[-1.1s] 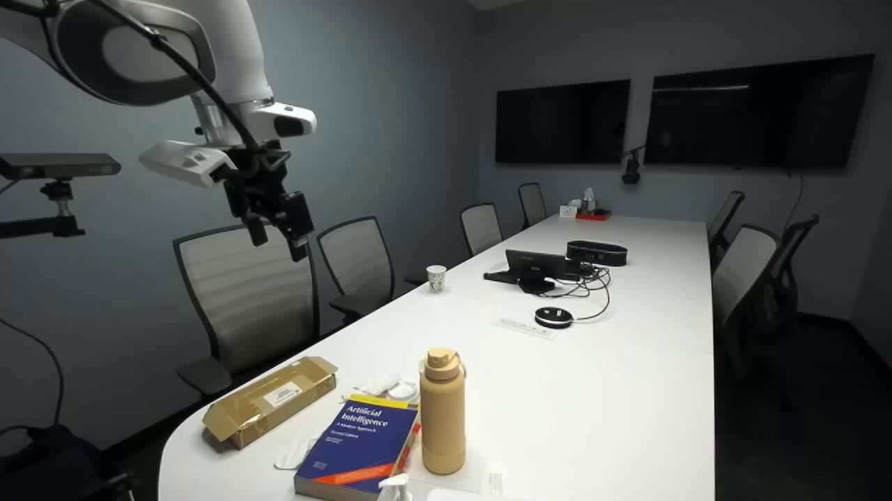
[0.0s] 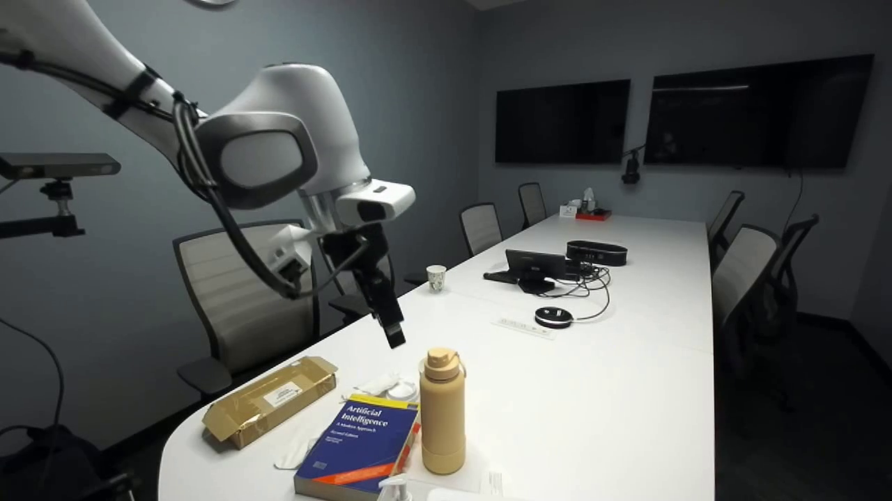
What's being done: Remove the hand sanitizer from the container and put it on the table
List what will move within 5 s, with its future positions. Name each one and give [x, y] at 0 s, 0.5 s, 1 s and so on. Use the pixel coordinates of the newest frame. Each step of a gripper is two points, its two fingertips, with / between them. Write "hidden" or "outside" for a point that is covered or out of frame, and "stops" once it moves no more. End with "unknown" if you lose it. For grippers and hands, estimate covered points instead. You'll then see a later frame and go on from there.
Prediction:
clear hand sanitizer pump bottle: [397, 497] [397, 497] [397, 497] [397, 497] [397, 497] [397, 497] [397, 497] [398, 498] [412, 490] [409, 446] [373, 384]
gripper: [400, 342]/[381, 317] [411, 443]/[409, 401] [399, 476]/[407, 429] [396, 495]/[406, 445] outside/[398, 456] outside/[398, 467] outside/[402, 480] outside/[399, 497] [411, 496]/[411, 480] [410, 421]/[410, 408] [369, 353]/[368, 345]

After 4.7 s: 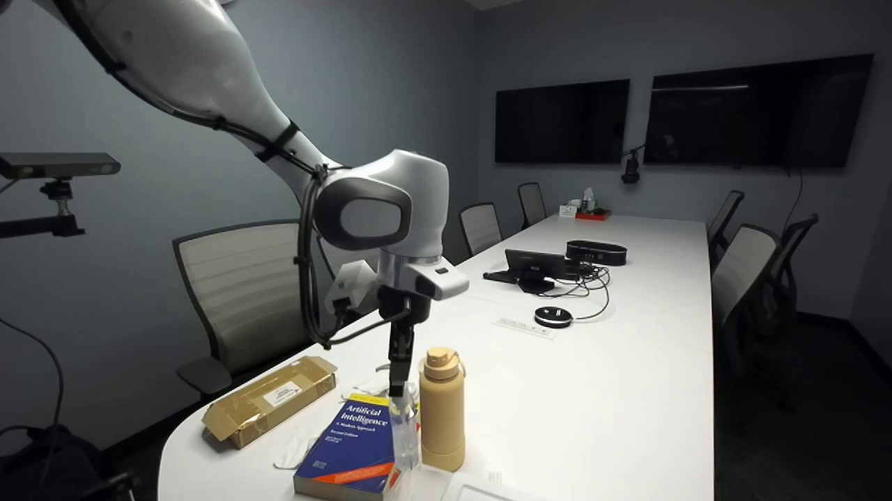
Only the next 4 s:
clear hand sanitizer pump bottle: [403, 424] [360, 366] [339, 341] [333, 359] [328, 378] [324, 389] stops
gripper: [398, 395]/[398, 384] [353, 339]/[352, 332] [332, 320]/[328, 315] [332, 344]/[328, 339] [326, 357]/[322, 352] [322, 367]/[317, 362] [324, 369]/[312, 356] [331, 333]/[316, 320] [342, 297]/[329, 283]

